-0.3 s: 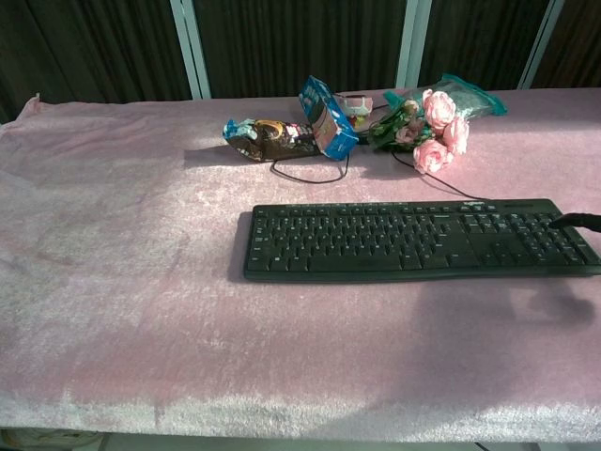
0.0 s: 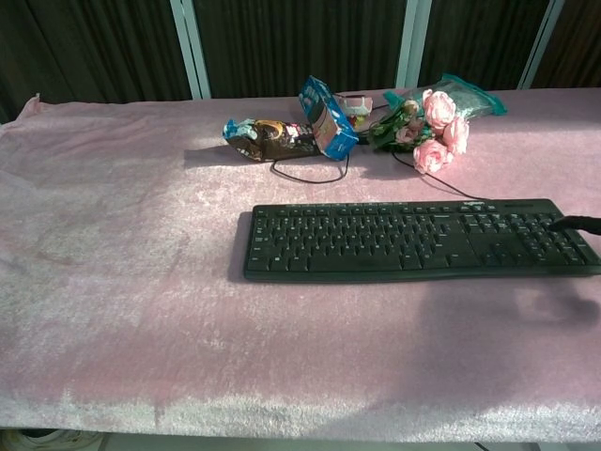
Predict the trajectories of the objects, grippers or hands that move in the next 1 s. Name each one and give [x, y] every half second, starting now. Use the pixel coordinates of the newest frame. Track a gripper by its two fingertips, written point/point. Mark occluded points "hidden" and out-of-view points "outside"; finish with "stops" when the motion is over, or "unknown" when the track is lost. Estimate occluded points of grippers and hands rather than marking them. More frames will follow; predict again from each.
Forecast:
black robot gripper: [548, 227]/[599, 295] [531, 234]/[596, 303] [528, 237]/[596, 304]

